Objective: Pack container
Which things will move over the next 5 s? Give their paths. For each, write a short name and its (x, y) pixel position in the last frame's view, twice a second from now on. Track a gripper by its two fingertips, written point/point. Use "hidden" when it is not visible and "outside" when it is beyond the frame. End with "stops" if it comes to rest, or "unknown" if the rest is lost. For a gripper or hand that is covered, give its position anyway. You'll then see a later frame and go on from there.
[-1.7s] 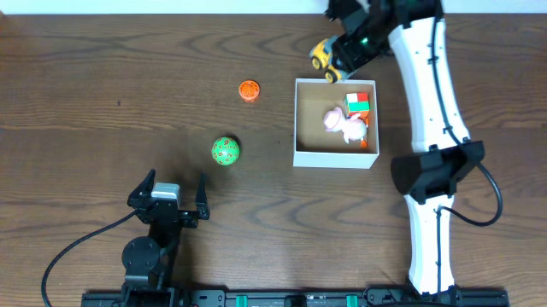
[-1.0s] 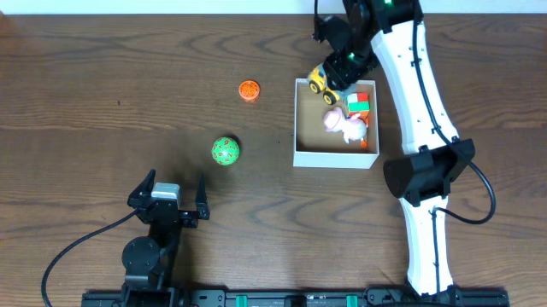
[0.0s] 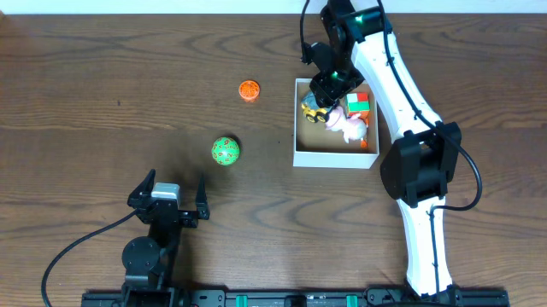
robot's left gripper: (155, 171)/(201, 175) (155, 171)/(201, 175) (155, 171)/(201, 175) (155, 171)/(201, 175) (155, 171)/(201, 175) (155, 171)/(201, 175) (155, 171)/(201, 175) (162, 169)/(208, 178) (167, 166)/(212, 177) (181, 139)/(223, 148) (196, 135)/(238, 143)
robot's right gripper: (318, 105)/(334, 93) (317, 106)/(336, 93) (310, 97)/(340, 78) (398, 39)/(445, 33) (442, 66)/(487, 71) (431, 83)/(472, 90) stops

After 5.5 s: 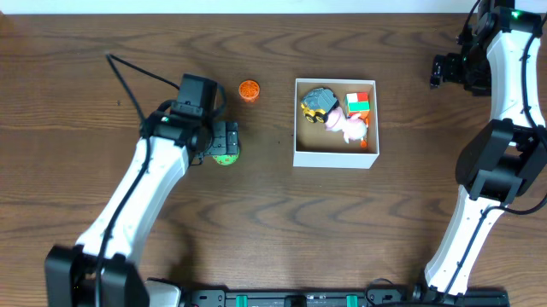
green patterned ball: (226, 151) (226, 151) (226, 151) (226, 151) (226, 150) (226, 151) (226, 152) (226, 151) (225, 151) (249, 144) (290, 131)
robot's left gripper: (187, 138)/(229, 139) (192, 139)/(232, 140) (199, 149)/(237, 150) (201, 152)/(239, 153) (203, 149)/(241, 150) (205, 146)/(242, 147) (204, 151)/(242, 151) (205, 150)/(242, 151) (211, 148)/(237, 148) (213, 149)/(234, 150) (228, 109)/(253, 112)

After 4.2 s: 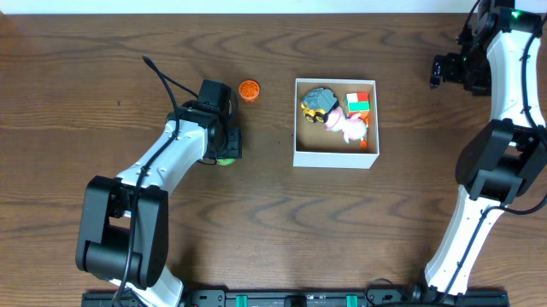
green patterned ball: (225, 151) (266, 139) (307, 127) (343, 115) (354, 111) (350, 119) (348, 120) (344, 125) hidden (317, 136) (314, 135)
robot's left gripper: (213, 148)/(235, 149) (212, 145)/(234, 146) (266, 105)/(291, 113) (330, 109)/(353, 121) (339, 106)/(361, 117) (337, 114)/(358, 124) (334, 115)/(360, 127) (333, 118)/(359, 130) (331, 117)/(361, 131) (217, 95)/(261, 97) (205, 70)/(251, 72)

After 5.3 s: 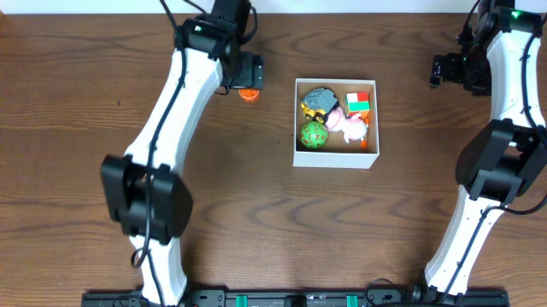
robot's left gripper: (207, 78)/(248, 81) (210, 81)/(249, 83) (215, 83)/(252, 84) (221, 78)/(257, 82) (223, 71)/(259, 75) (227, 78)/(262, 83) (229, 81)/(264, 86) (233, 81)/(267, 87) (233, 85)/(267, 90) stops

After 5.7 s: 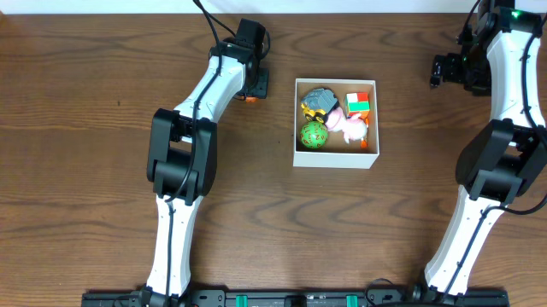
small orange disc: (250, 91) (248, 87) (246, 81) hidden hidden (310, 144) stops
robot's left gripper: (241, 86)/(259, 89) (239, 84)/(257, 88) (234, 56)/(255, 61) (270, 82)/(292, 92) (299, 112)/(319, 123) (307, 129)/(326, 140) (307, 126)/(332, 141) (283, 86)/(323, 109) (150, 105)/(205, 108) (142, 162)/(195, 156) (151, 201)/(199, 195)

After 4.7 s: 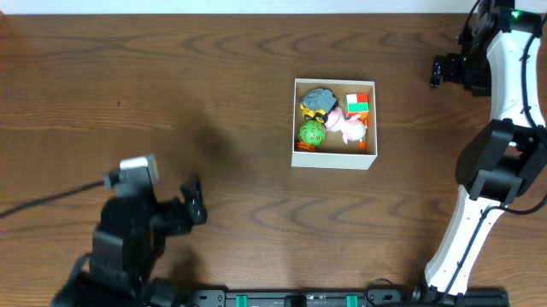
robot's left gripper: (148, 185)/(198, 179) (151, 205)/(199, 199) (164, 190)/(209, 186) (144, 192)/(187, 181) (130, 191)/(171, 177) (133, 181)/(173, 169) (132, 171)/(173, 162) (141, 178)/(181, 168) stops

